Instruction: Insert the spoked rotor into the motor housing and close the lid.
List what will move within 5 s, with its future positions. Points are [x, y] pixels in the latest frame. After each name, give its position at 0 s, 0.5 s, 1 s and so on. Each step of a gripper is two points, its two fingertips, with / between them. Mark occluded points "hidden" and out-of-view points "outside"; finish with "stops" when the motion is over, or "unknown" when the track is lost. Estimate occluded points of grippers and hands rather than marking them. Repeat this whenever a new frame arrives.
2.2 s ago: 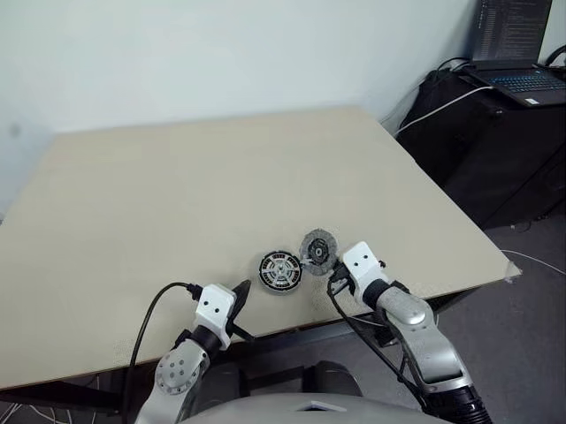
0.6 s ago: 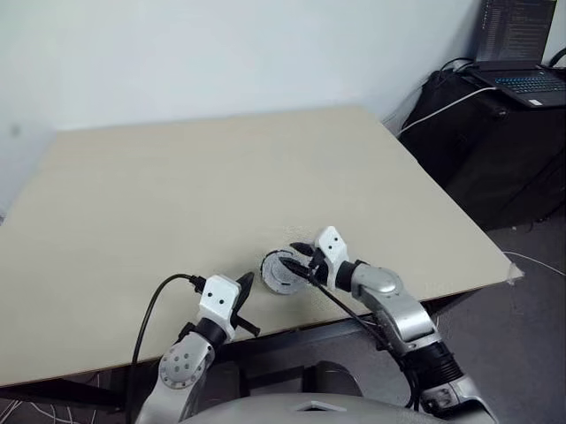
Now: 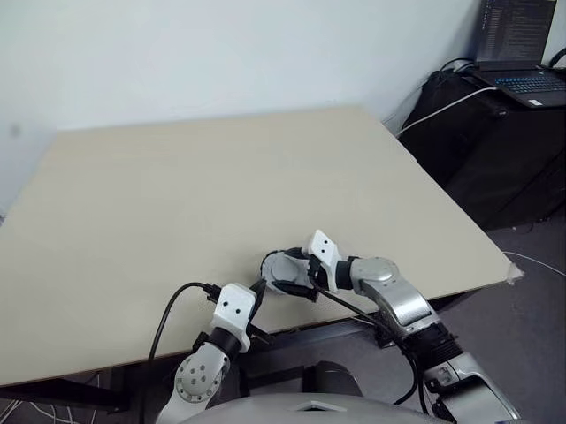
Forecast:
left gripper: [263, 278]/[266, 280] [261, 273]/[264, 275] [260, 268]/[263, 269] [254, 267]/[256, 269] [227, 276]/[230, 278] [233, 282]/[236, 284] [233, 285]/[236, 286] [236, 283]/[238, 285] [251, 260]/[254, 263] [267, 254]/[269, 256] [269, 256]/[272, 259]
right gripper: [272, 282]/[283, 252] [272, 278]/[283, 251] [272, 275]/[284, 250] [268, 271]/[283, 247] [266, 270]/[281, 247] [270, 275]/[283, 251] stops

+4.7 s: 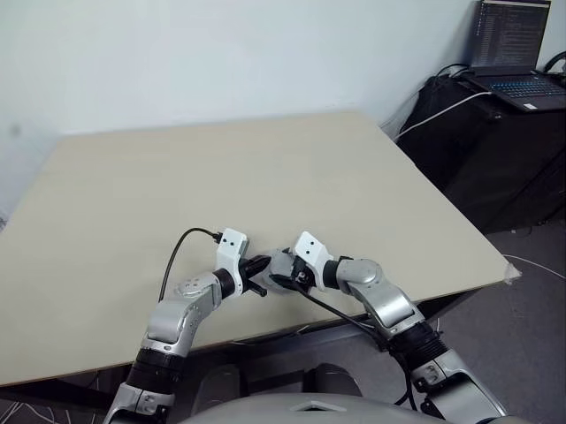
right gripper: [270, 276]/[282, 252] [270, 276]/[283, 252] [270, 276]/[285, 250] [276, 278]/[298, 254] [289, 275]/[315, 265] [289, 267]/[306, 269] [289, 265]/[297, 272] [288, 262]/[295, 275] [277, 269]/[287, 284] [280, 272]/[290, 286] [284, 275]/[293, 288]

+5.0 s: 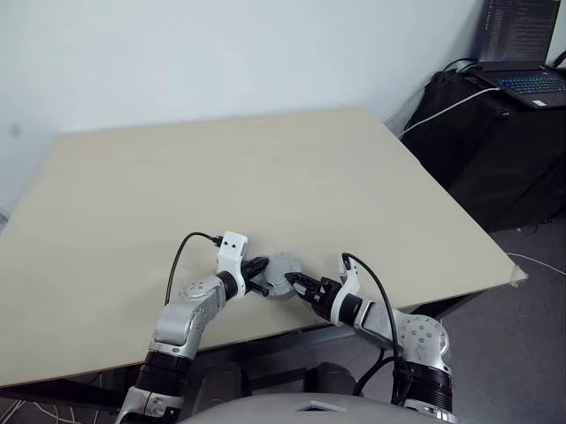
grey round lid: [280, 274] [278, 274] [278, 267] [270, 255] [261, 248] [254, 253] [245, 256] [239, 255] [225, 248] [202, 235] [193, 227]
round motor housing: [280, 278] [278, 278] [278, 272] [270, 260] [262, 254] [255, 259] [246, 261] [240, 260] [226, 252] [203, 239] [194, 231]
left gripper: [267, 258]/[269, 261] [262, 251]/[264, 255] [239, 257]/[241, 261] [233, 256]/[237, 268] [235, 252]/[240, 272] [240, 252]/[244, 273] [242, 253]/[246, 274] [237, 252]/[240, 272] [223, 245]/[226, 264] [202, 231]/[204, 248] [193, 223]/[196, 237]
right gripper: [284, 275]/[293, 288] [282, 275]/[291, 288] [286, 268]/[292, 282] [279, 255]/[285, 270] [271, 248]/[278, 265] [264, 253]/[271, 270] [259, 254]/[266, 270] [261, 248]/[268, 260] [263, 256]/[277, 253] [266, 274]/[290, 250] [267, 275]/[291, 250]

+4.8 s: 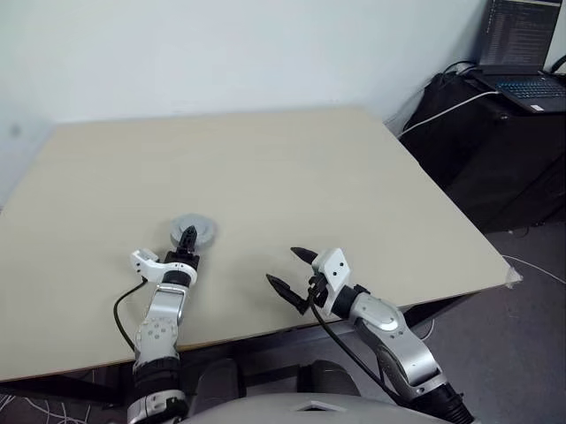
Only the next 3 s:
left gripper: [193, 225]/[195, 240] [193, 219]/[196, 233] [191, 222]/[197, 233] [182, 256]/[199, 251] [182, 277]/[212, 270] [183, 270]/[218, 269] [185, 264]/[223, 267]
right gripper: [266, 274]/[290, 248] [269, 278]/[293, 254] [271, 279]/[295, 257] [272, 275]/[296, 255] [283, 266]/[310, 249] [299, 269]/[329, 254] [315, 271]/[349, 260]

